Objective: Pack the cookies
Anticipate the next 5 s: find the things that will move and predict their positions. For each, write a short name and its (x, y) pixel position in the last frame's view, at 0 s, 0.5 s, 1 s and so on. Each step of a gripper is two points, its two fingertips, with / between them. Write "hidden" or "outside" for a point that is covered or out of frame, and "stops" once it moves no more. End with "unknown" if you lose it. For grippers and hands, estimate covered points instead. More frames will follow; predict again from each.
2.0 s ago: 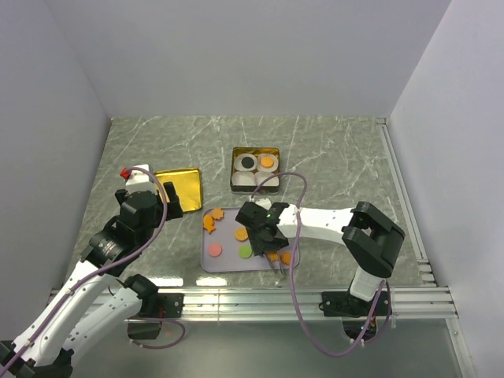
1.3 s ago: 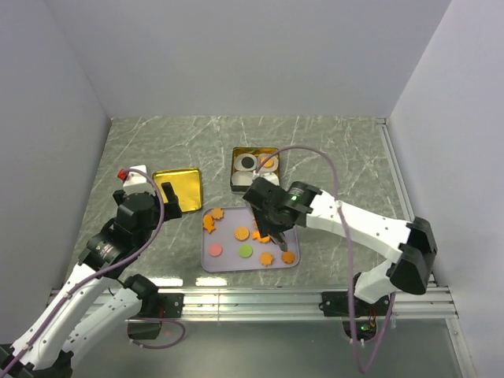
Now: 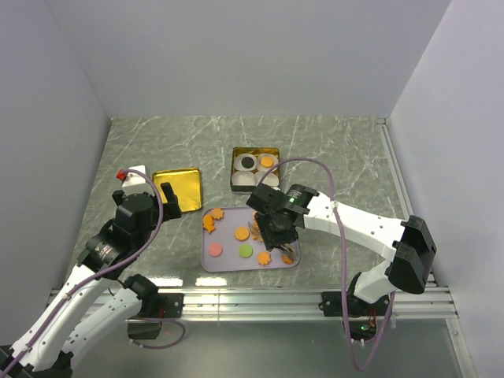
orange fish cookie: (261, 237) (261, 237) (261, 236) (261, 235) (261, 234) (254, 210) (247, 186) (241, 171) (240, 174) (240, 177) (241, 178)
metal tongs: (271, 239) (272, 237) (274, 239) (276, 245) (277, 245) (269, 219) (260, 193) (254, 176) (253, 176) (253, 176) (258, 188)
robot's right gripper: (270, 248)/(283, 244) (276, 249)/(288, 245) (269, 248)/(282, 244) (275, 258)/(287, 254) (278, 258)/(287, 255) (261, 212)/(270, 210) (255, 191)/(264, 190) (252, 189)/(260, 188) (253, 190)/(260, 189) (251, 190)/(262, 188) (257, 188)/(268, 186)

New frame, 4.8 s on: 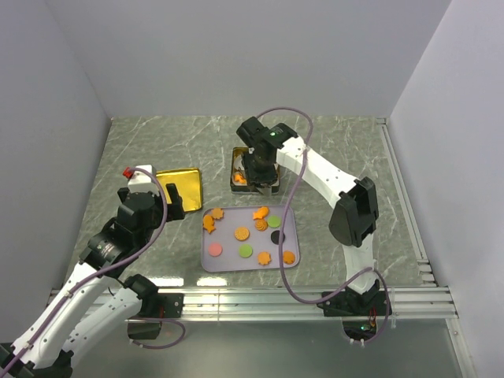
round orange cookie: (242, 233) (242, 233) (242, 233) (242, 233) (240, 233) (241, 234) (227, 213) (221, 187) (251, 168) (258, 176) (260, 178)
metal tongs: (254, 176) (267, 209) (263, 238) (260, 246) (259, 246) (257, 246) (244, 227) (238, 202) (262, 177) (269, 182) (270, 182)
robot's right gripper: (253, 189)/(264, 187) (267, 210)/(279, 208) (262, 253)/(275, 247) (259, 258)/(274, 251) (259, 259)/(273, 252) (257, 258)/(270, 251) (255, 252)/(264, 247) (234, 204)/(244, 200) (261, 188)/(271, 186) (269, 193)/(278, 191) (271, 195)/(280, 193)

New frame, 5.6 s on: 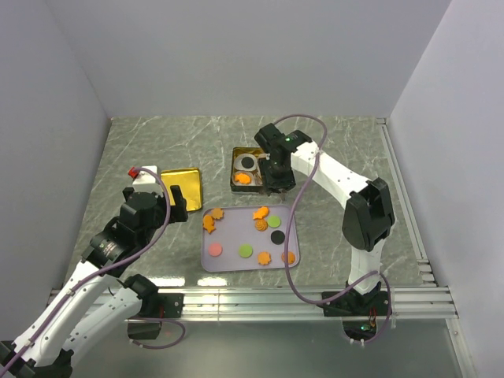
metal tongs: (271, 181) (294, 173) (317, 184) (316, 204) (313, 210) stops
snowman tin lid with gold inside: (178, 191) (178, 191) (178, 191) (178, 191) (178, 191) (178, 191) (177, 192) (176, 192) (177, 172) (200, 149) (225, 148)
robot's left gripper: (154, 201)/(185, 200) (154, 201)/(185, 200) (154, 201)/(184, 200) (155, 202)/(185, 200) (161, 204)/(190, 204) (177, 195)/(203, 197) (185, 193)/(205, 196) (197, 194)/(200, 195) (193, 185)/(193, 185) (219, 148)/(219, 148) (215, 164)/(215, 164)
robot's right gripper: (270, 194)/(283, 192) (286, 175)/(300, 174) (312, 197)/(325, 199) (307, 216)/(319, 219) (301, 218)/(323, 224) (305, 207)/(329, 214) (305, 199)/(330, 206) (305, 198)/(329, 205) (304, 191)/(329, 198) (276, 156)/(289, 165) (259, 149)/(261, 157)

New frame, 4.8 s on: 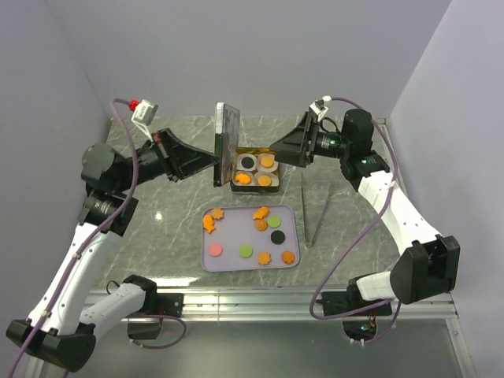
round orange cookie: (264, 180) (264, 180) (264, 180) hidden hidden (264, 180) (264, 180) (265, 181) (267, 183) (269, 185) (272, 186)
snowman tin lid with gold inside: (227, 144) (224, 154) (220, 161) (216, 163) (221, 163) (242, 151) (252, 141) (247, 147) (247, 158) (248, 164) (253, 166)
square cookie tin with paper cups: (255, 169) (255, 169) (255, 169) (255, 169) (255, 169) (255, 169) (255, 169) (256, 170) (259, 172) (261, 174) (264, 175)
robot's left gripper: (219, 157)/(219, 157) (209, 172)/(209, 172) (198, 177)/(198, 177) (186, 187)/(186, 187) (215, 180)/(207, 177) (216, 175)/(218, 165) (207, 163)/(216, 150) (217, 155)/(227, 142) (221, 165)/(231, 152) (228, 171)/(238, 158) (232, 170)/(241, 158)
robot's right gripper: (269, 148)/(274, 158) (247, 156)/(248, 162) (245, 160)/(240, 164) (246, 163)/(244, 163) (244, 163)/(244, 163) (260, 144)/(260, 144) (264, 134)/(264, 135) (258, 133)/(258, 133) (259, 146)/(259, 147) (260, 154)/(260, 155) (267, 157)/(267, 157)

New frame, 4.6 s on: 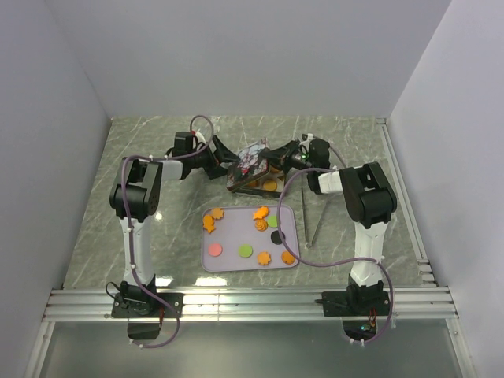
snowman tin lid with gold inside: (248, 165) (254, 166) (259, 167) (267, 172) (270, 173) stops
square cookie tin with paper cups: (261, 174) (265, 176) (266, 177) (267, 178) (270, 178) stops
robot's left gripper: (229, 172)/(239, 159) (234, 168)/(243, 157) (239, 170)/(249, 159) (246, 167)/(257, 158) (247, 168)/(258, 159) (249, 168)/(261, 160) (249, 171)/(262, 163) (248, 169)/(261, 162) (245, 165)/(259, 158) (224, 162)/(240, 154) (207, 157)/(225, 148)
robot's right gripper: (261, 155)/(261, 155) (267, 160)/(267, 160) (274, 161)/(274, 163) (276, 165)/(279, 175) (284, 172)/(293, 183) (295, 179)/(303, 187) (275, 159)/(275, 159) (275, 178)/(275, 178) (276, 177)/(276, 177) (265, 173)/(265, 173) (258, 151)/(258, 151)

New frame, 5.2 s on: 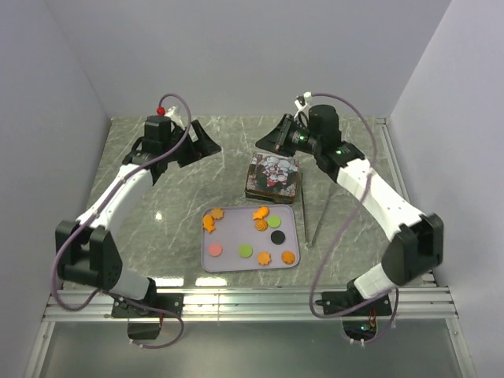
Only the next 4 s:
robot's left gripper: (201, 157)/(220, 149) (180, 177)/(202, 173) (168, 198)/(192, 194) (152, 200)/(178, 193) (144, 205)/(170, 199) (144, 185)/(170, 180) (142, 183)/(168, 179) stops
robot's right gripper: (256, 144)/(257, 144) (276, 177)/(284, 177) (301, 206)/(320, 206) (310, 207)/(333, 208) (309, 196)/(336, 196) (302, 198)/(328, 197) (318, 184)/(343, 187) (333, 175)/(357, 181) (332, 179)/(356, 182)

